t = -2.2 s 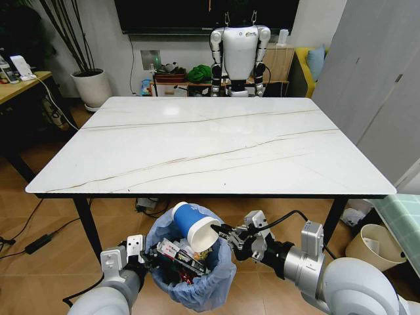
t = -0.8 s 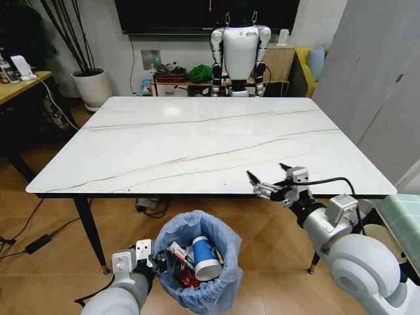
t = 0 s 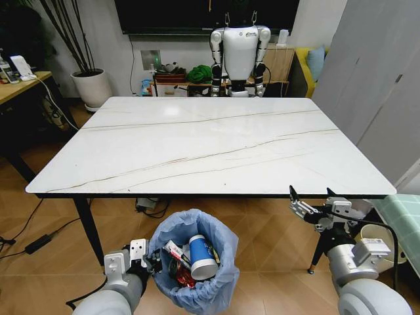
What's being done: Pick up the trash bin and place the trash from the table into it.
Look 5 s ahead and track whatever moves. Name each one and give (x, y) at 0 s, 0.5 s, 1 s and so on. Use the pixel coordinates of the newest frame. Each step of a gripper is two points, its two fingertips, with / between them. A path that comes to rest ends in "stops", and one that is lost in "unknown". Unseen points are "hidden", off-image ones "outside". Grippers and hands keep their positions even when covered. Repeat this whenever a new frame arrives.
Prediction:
trash bin with blue liner: (194, 262) (192, 260) (191, 260) (191, 260) (187, 260) (180, 261) (178, 260) (178, 261) (179, 262) stops
blue and white paper cup: (202, 257) (200, 256) (199, 256) (199, 256) (195, 257) (189, 257) (186, 256) (187, 258) (188, 259) stops
robot's left gripper: (158, 251)/(159, 251) (156, 249)/(156, 249) (155, 249)/(155, 249) (155, 249)/(155, 249) (152, 251)/(152, 251) (145, 251)/(145, 251) (142, 250)/(142, 250) (143, 251)/(144, 251) (143, 252)/(144, 252) (144, 253)/(144, 253) (145, 256)/(145, 256)
robot's right gripper: (324, 188)/(293, 187) (324, 198)/(292, 197) (324, 199)/(292, 198) (323, 200)/(290, 198) (319, 202)/(287, 201) (320, 203)/(288, 202) (316, 206)/(284, 204) (315, 206)/(283, 205) (314, 207)/(283, 206) (313, 209)/(282, 207) (311, 211)/(280, 209)

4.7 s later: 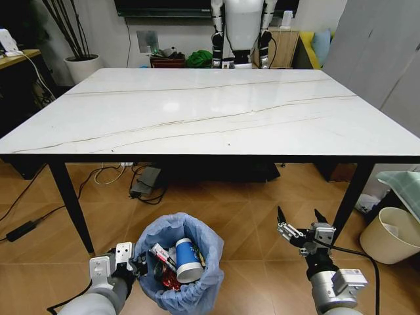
trash bin with blue liner: (180, 264) (180, 266) (180, 267) (178, 268) (177, 268) (173, 269) (168, 270) (160, 275) (157, 277) stops
blue and white paper cup: (188, 261) (188, 263) (188, 265) (187, 265) (185, 266) (181, 266) (175, 266) (167, 272) (163, 275) stops
robot's left gripper: (144, 254)/(145, 254) (145, 256)/(145, 256) (144, 257)/(144, 257) (144, 257)/(144, 257) (142, 258)/(142, 258) (138, 260)/(139, 260) (132, 261)/(132, 261) (126, 269)/(126, 269) (126, 272)/(126, 272) (123, 272)/(123, 272) (116, 273)/(129, 271)

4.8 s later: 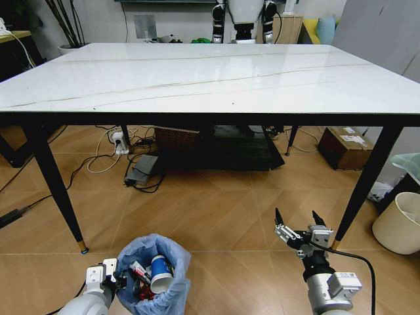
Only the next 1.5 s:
robot's left gripper: (118, 272)/(126, 271) (109, 268)/(132, 267) (111, 219)/(141, 227) (125, 214)/(156, 224)
robot's right gripper: (310, 211)/(279, 210) (311, 210)/(279, 209) (309, 214)/(279, 211) (308, 220)/(278, 217)

